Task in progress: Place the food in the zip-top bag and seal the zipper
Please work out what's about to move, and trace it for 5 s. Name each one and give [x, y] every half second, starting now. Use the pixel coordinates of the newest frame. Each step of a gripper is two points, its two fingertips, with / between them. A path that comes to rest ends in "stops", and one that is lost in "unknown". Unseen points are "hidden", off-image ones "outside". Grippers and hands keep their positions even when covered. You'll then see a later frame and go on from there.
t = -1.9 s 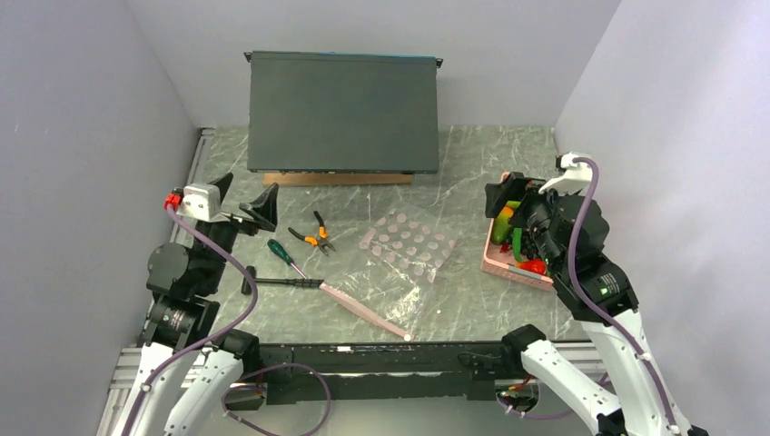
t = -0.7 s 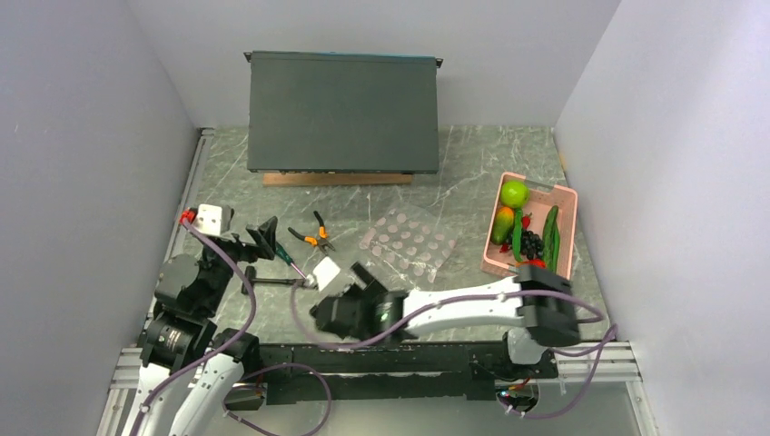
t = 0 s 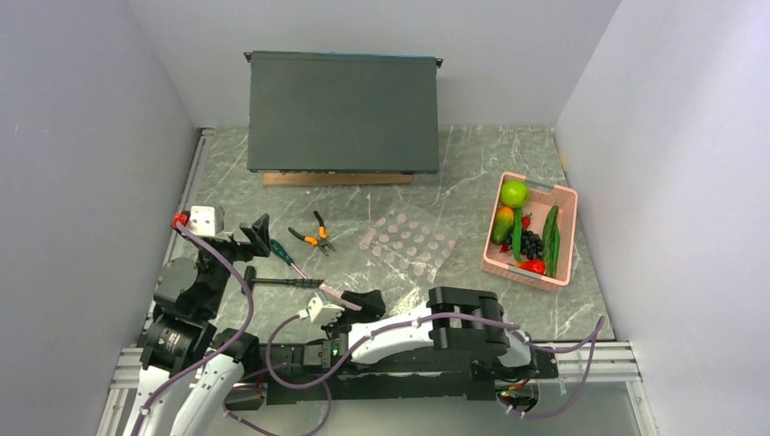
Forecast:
clear zip-top bag: [391, 269] [393, 261] [380, 251] [344, 235] [308, 244] [299, 247] [306, 245] [310, 248] stops
robot's left gripper: [223, 211]/[265, 214] [232, 213]/[272, 215] [264, 245]/[295, 244] [271, 240]/[296, 243] [268, 227]/[295, 226] [304, 233]/[335, 237] [324, 233]/[342, 236] [331, 233]/[331, 233] [345, 241]/[345, 241] [356, 238]/[356, 238] [354, 240]/[354, 240]
robot's right gripper: [363, 307]/[377, 289] [376, 287]/[376, 287] [356, 265]/[356, 264] [328, 235]/[329, 235] [304, 227]/[304, 227] [334, 238]/[334, 238] [337, 234]/[337, 235] [348, 245]/[348, 245] [386, 254]/[413, 248] [488, 208]/[523, 225] [509, 191]/[532, 216]

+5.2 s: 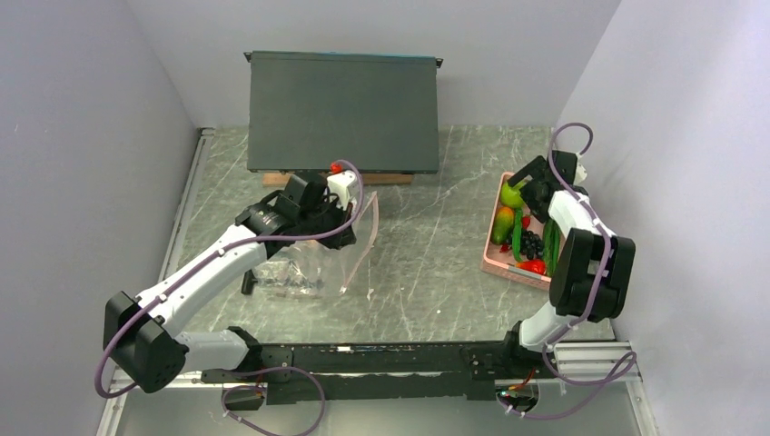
clear zip-top bag: [314, 247] [314, 247] [314, 247] [313, 247] [317, 251] [325, 260] [325, 262] [328, 265] [328, 267] [327, 262] [324, 262]
green apple: [514, 194] [511, 194] [511, 196] [521, 188] [492, 199] [452, 216] [386, 238] [365, 240] [345, 258] [308, 273] [298, 269]
robot's right gripper: [512, 185]/[532, 210] [506, 179]/[522, 204] [503, 186]/[518, 208] [516, 179]/[531, 200] [481, 196]/[503, 212] [437, 220]/[461, 222] [373, 252]/[392, 236] [355, 247]/[375, 234] [351, 267]/[376, 251] [341, 261]/[372, 240] [385, 226]/[423, 216]

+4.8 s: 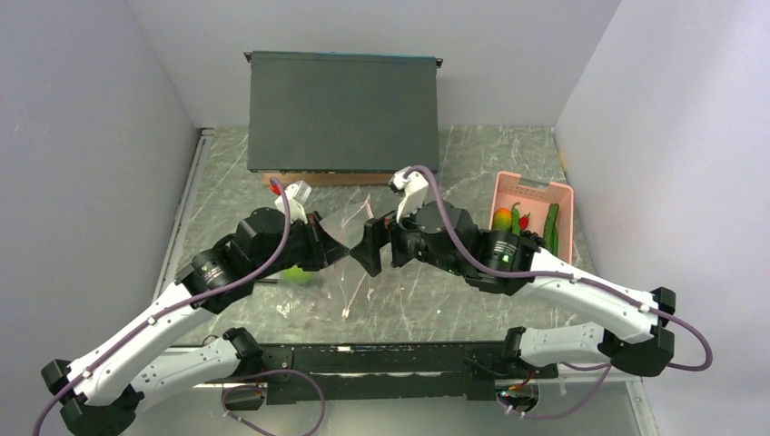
orange-green mango: [501, 226] hidden [501, 226] [499, 224] [502, 215] [501, 201] [405, 217] [386, 236] [370, 255] [336, 283] [321, 291]
robot's right gripper: [352, 250]/[385, 230] [472, 210]/[506, 222] [498, 219]/[508, 228] [495, 218]/[509, 232] [495, 218]/[508, 230] [498, 196]/[512, 207] [402, 221]/[412, 214] [362, 244]/[373, 242] [366, 251]/[382, 252] [356, 253]/[382, 251] [377, 235]/[404, 228]

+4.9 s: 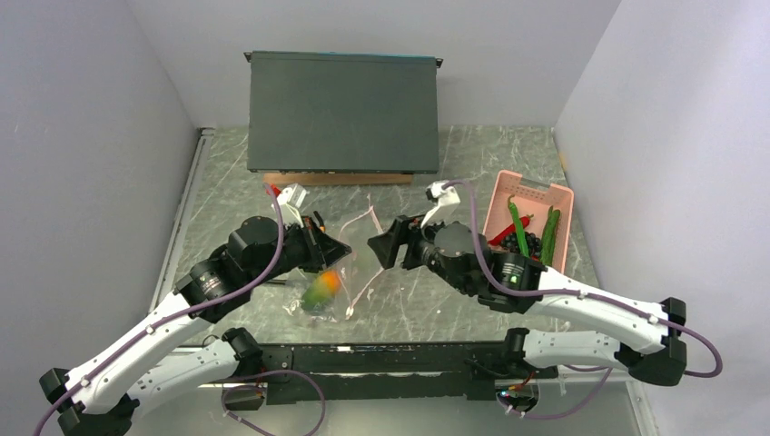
long green chili: [520, 234] hidden hidden hidden [515, 227] [515, 215] [516, 216] [471, 208] [419, 202] [389, 255] [405, 257]
dark grape bunch: [521, 245] hidden [521, 245] [519, 244] [519, 243] [521, 242] [507, 252] stops
dark green cucumber: [549, 241] [549, 241] hidden hidden [548, 241] [549, 242] [538, 255] stops
plump red-orange pepper: hidden hidden [527, 265] [527, 264] [527, 262] [527, 260] [514, 276] stops
robot's left gripper: [349, 248]/[349, 248] [347, 250]/[347, 250] [347, 251]/[347, 251] [353, 255]/[353, 255] [354, 254]/[354, 254] [353, 255]/[353, 255] [354, 255]/[354, 255] [353, 255]/[353, 255] [347, 246]/[347, 246] [328, 241]/[328, 241] [334, 240]/[334, 240]
robot's right gripper: [370, 239]/[397, 232] [462, 197]/[491, 205] [515, 221]/[538, 238] [513, 235]/[530, 247] [508, 238]/[520, 245] [517, 219]/[521, 222] [513, 223]/[517, 226] [502, 206]/[506, 209] [423, 224]/[426, 223] [401, 274]/[404, 271] [418, 273]/[422, 271]

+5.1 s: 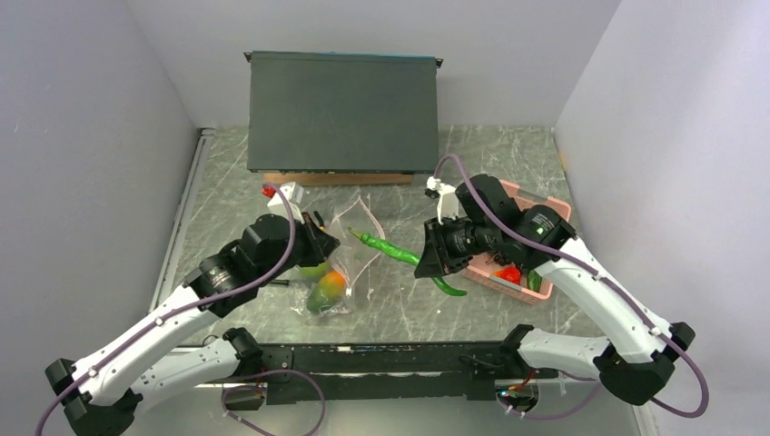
clear zip-top bag: [337, 257] [339, 260] [339, 258] [347, 255] [349, 249] [345, 246] [344, 252] [348, 255] [352, 258] [354, 255] [357, 266]
green apple: [314, 266] [320, 267] [316, 267] [314, 267] [315, 263] [316, 261] [314, 273] [318, 273] [324, 270] [325, 275] [334, 290]
orange-green mango: [327, 291] [333, 291] [331, 295] [333, 290] [337, 282] [339, 275] [337, 282] [342, 287] [349, 291] [355, 284] [365, 298]
long green chili: [407, 258] [398, 245] [390, 236] [385, 237] [382, 236] [374, 240] [369, 239] [372, 247] [378, 256] [370, 256] [365, 271]
robot's left gripper: [337, 240]/[337, 240] [368, 246]/[368, 246] [363, 241]/[363, 241] [363, 238]/[363, 238] [371, 241]/[371, 241] [365, 242]/[365, 242] [363, 243]/[363, 243] [349, 245]/[349, 245] [367, 249]/[367, 249] stops
robot's right gripper: [418, 273]/[422, 271] [396, 256]/[401, 256] [384, 244]/[388, 246] [383, 249]/[387, 252] [376, 241]/[380, 245] [372, 248]/[376, 250] [368, 240]/[376, 241] [384, 257]/[391, 256] [368, 267]/[375, 267] [371, 236]/[378, 239] [360, 242]/[382, 243]

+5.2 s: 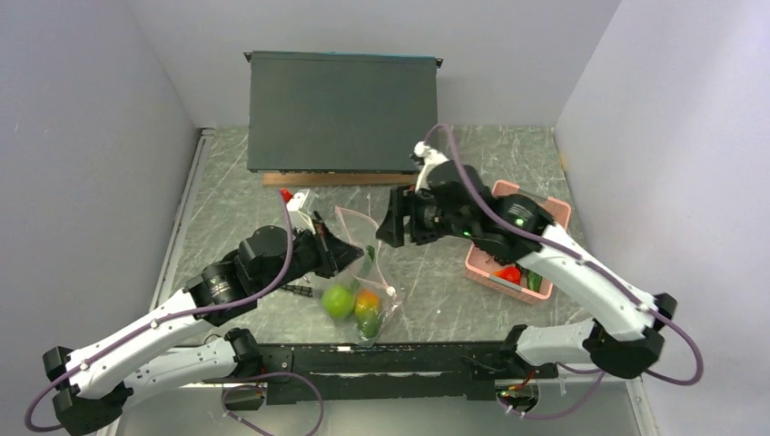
clear zip-top bag: [357, 277] [356, 273] [360, 258] [361, 261] stops
green apple: [338, 301] [338, 297] [344, 273] [340, 279] [340, 277] [340, 276] [340, 276] [338, 277] [336, 279] stops
orange-green mango: [368, 313] [367, 309] [365, 289] [363, 296] [364, 295] [365, 295] [365, 295] [363, 296] [360, 299] [360, 303] [361, 307]
dark grape bunch: [505, 253] [505, 253] [505, 253] [508, 252] [513, 235] [491, 197] [396, 225] [373, 232] [368, 244] [369, 258] [363, 260]
robot's right gripper: [378, 232]/[404, 228] [492, 216]/[521, 233] [498, 232]/[512, 246] [495, 248]/[503, 256] [511, 229]/[512, 230] [480, 187]/[481, 188] [383, 233]/[383, 233] [367, 237]/[368, 237] [353, 240]/[371, 241] [355, 220]/[381, 217] [468, 188]/[498, 201]

